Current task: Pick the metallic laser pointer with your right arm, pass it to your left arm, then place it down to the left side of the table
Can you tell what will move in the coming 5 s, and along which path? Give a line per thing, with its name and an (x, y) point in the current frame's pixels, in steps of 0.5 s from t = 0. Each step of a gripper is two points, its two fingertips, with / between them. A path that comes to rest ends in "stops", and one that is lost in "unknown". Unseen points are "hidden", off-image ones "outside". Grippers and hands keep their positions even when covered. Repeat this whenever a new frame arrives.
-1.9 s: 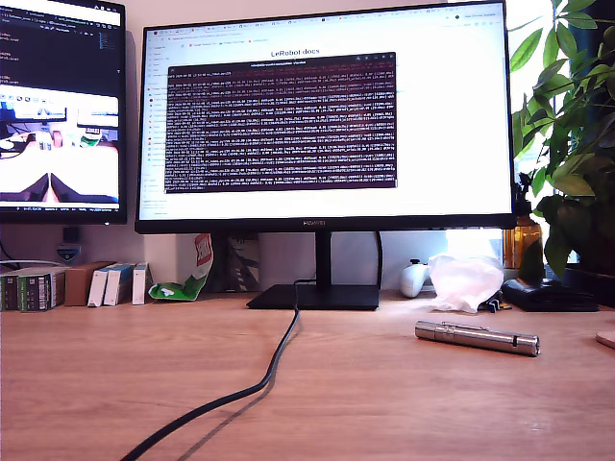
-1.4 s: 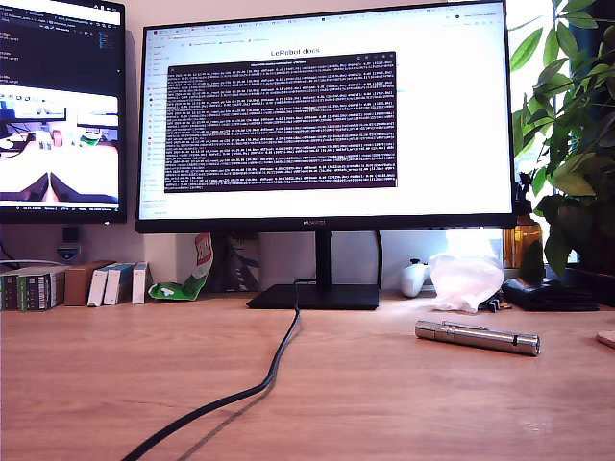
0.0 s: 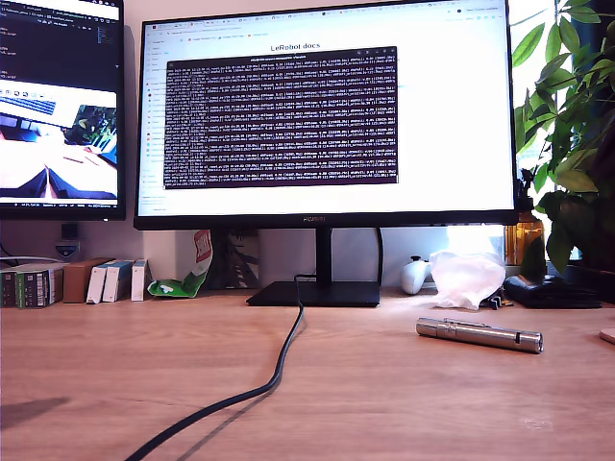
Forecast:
metallic laser pointer: (479, 336) (479, 336) (479, 336) (473, 337) (466, 335) (401, 267) (327, 210) (287, 204) (269, 196) (267, 180) (252, 186)
left gripper: outside outside (86, 198)/(80, 206) (88, 196)/(81, 205) (105, 178)/(100, 185) (145, 139)/(140, 151) (179, 122)/(169, 154) (233, 163)/(210, 202) (253, 167)/(235, 206) (246, 166)/(245, 200) (230, 173)/(232, 204)
right gripper: outside (550, 298)/(545, 291) (534, 314)/(528, 308) (511, 343)/(508, 333) (496, 350)/(498, 339) (425, 279)/(432, 271) (347, 223)/(360, 216) (310, 217)/(325, 209) (289, 207)/(304, 201) (280, 187)/(294, 182) (276, 180)/(294, 187)

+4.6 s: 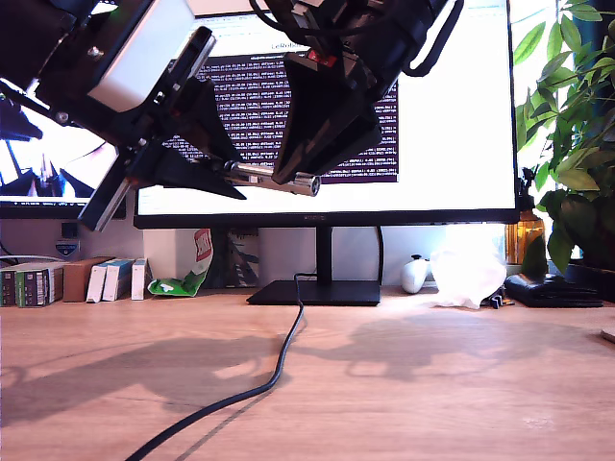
metallic laser pointer: (266, 177) (248, 188) (238, 194) (231, 197) (228, 197) (217, 190) (189, 174) (164, 179) (132, 240) (97, 304) (64, 318)
left gripper: (244, 166)/(247, 199) (227, 175)/(228, 206) (216, 179)/(217, 209) (210, 181)/(210, 211) (206, 181)/(206, 212) (191, 181)/(192, 210) (154, 181)/(157, 204) (134, 190)/(133, 212) (99, 247)/(93, 266) (60, 304)/(50, 321) (28, 316)/(16, 334)
right gripper: (279, 183)/(292, 179) (276, 179)/(294, 189) (338, 173)/(354, 184) (443, 165)/(452, 170) (514, 151)/(519, 151) (527, 137)/(530, 135) outside outside outside outside outside

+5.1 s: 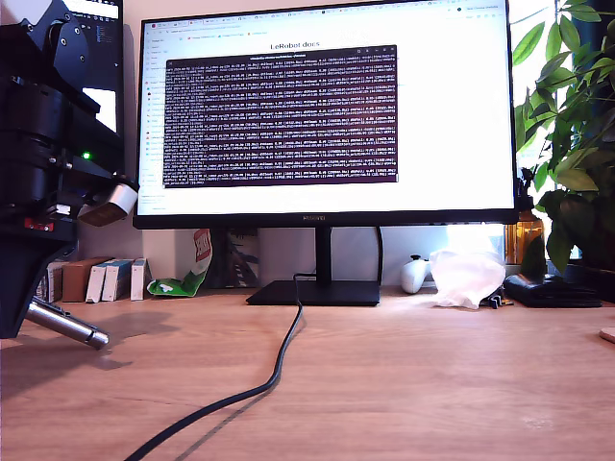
metallic laser pointer: (58, 321) (54, 355) stops
left gripper: (22, 319)/(10, 337) (27, 312)/(12, 337) (44, 279)/(37, 287) (108, 237)/(104, 242) (109, 140)/(103, 144) (54, 98)/(49, 102) outside outside outside outside outside

